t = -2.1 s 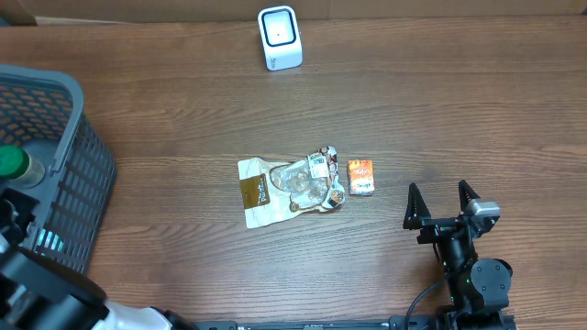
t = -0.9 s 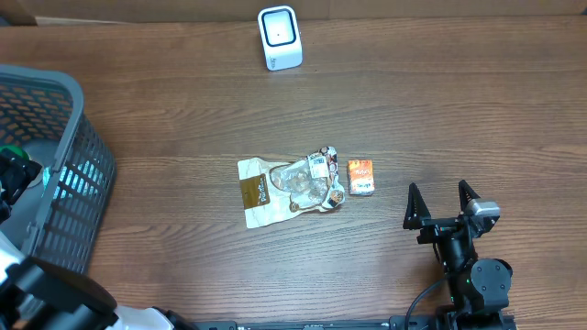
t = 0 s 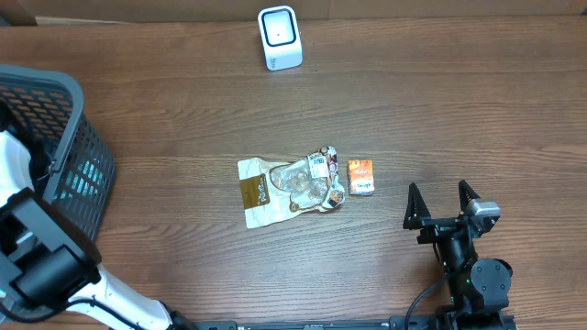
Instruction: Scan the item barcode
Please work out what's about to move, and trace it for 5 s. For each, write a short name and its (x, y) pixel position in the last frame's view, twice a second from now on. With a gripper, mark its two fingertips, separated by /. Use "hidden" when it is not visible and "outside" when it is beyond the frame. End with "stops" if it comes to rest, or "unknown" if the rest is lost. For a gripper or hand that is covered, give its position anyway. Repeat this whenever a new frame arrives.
teal wipes packet: (81, 181) (84, 182) (84, 187) (49, 166) (36, 158) (110, 169) (214, 187) (218, 198) stops
robot's left gripper: (49, 195)/(67, 167) (65, 188)/(70, 180) (69, 195)/(73, 189) (30, 174)/(33, 169) outside/(0, 163) (109, 143)/(109, 143) (209, 167)/(211, 167) (226, 180)/(235, 180) (160, 122)/(212, 114) outside/(18, 100) outside/(4, 158)

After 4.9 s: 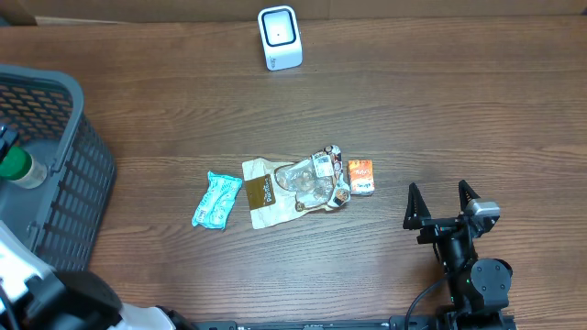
robot's left gripper: outside/(1, 146) outside/(11, 156) outside/(17, 157) outside/(31, 155) (6, 183)/(35, 164) (13, 183)/(33, 169) outside/(15, 163) outside/(15, 153) outside/(24, 156) outside/(28, 160) (4, 178)/(24, 163)

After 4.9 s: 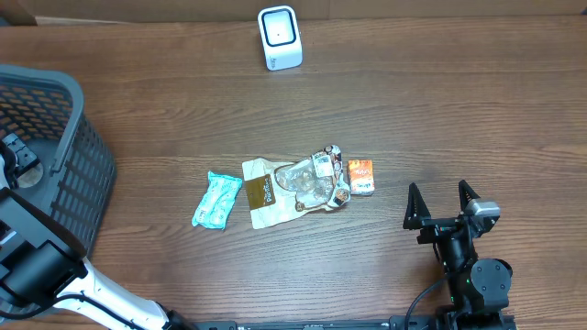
jar with green lid: (20, 168) (23, 172) hidden (37, 72) (186, 96) (270, 119) (275, 135) stops
robot's left gripper: (3, 177)/(24, 163) (4, 181)/(25, 167) outside outside/(7, 77) (182, 104)/(204, 99) (261, 114)/(283, 116) (262, 133)/(282, 135) (252, 134)/(283, 138) (222, 85)/(271, 91) (2, 171)/(55, 125) outside/(15, 198)

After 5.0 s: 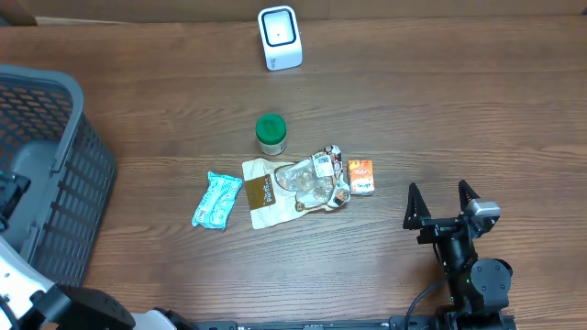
small teal tissue pack: hidden hidden hidden hidden hidden hidden (62, 51) (182, 78) hidden hidden (355, 151)
robot's left gripper: outside/(15, 198) outside/(27, 226) outside/(15, 250) (1, 292)/(21, 261) (6, 277)/(6, 277) (34, 213)/(34, 213) (53, 86)/(53, 86) (221, 120)/(221, 120) (311, 167)/(311, 167) (354, 163)/(356, 163) (343, 176)/(364, 182)

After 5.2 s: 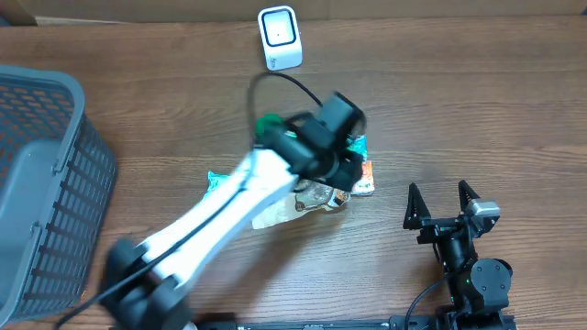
robot's left gripper: (323, 162)/(351, 171) (183, 138)/(240, 144) (100, 156)/(159, 141) (111, 152)/(167, 139) (118, 151)/(172, 138) stops
robot's right gripper: (412, 186)/(458, 182) (412, 186)/(458, 182) (407, 188)/(450, 182) (388, 196)/(425, 186) (375, 173)/(410, 171) (369, 170)/(386, 173) (366, 184)/(379, 188) (365, 176)/(378, 179) (364, 182)/(374, 186) (365, 191)/(365, 191) (359, 184)/(359, 184)

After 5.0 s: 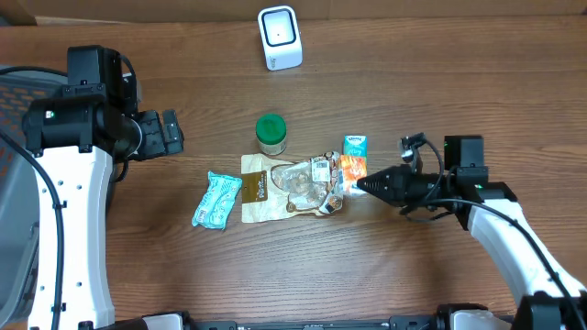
small orange tissue pack: (353, 175) (350, 147) (349, 133) (330, 156) (310, 175) (312, 80) (274, 7) (275, 13) (276, 18) (267, 24) (248, 27)
robot's right gripper: (359, 184)/(359, 184) (360, 157)/(360, 157) (365, 140)/(365, 140) (323, 175)/(323, 175) (319, 204)/(319, 204) (326, 78)/(326, 78) (289, 24)/(289, 24) (282, 44)/(282, 44) (291, 38)/(291, 38) (287, 28)/(287, 28) (271, 51)/(271, 51)

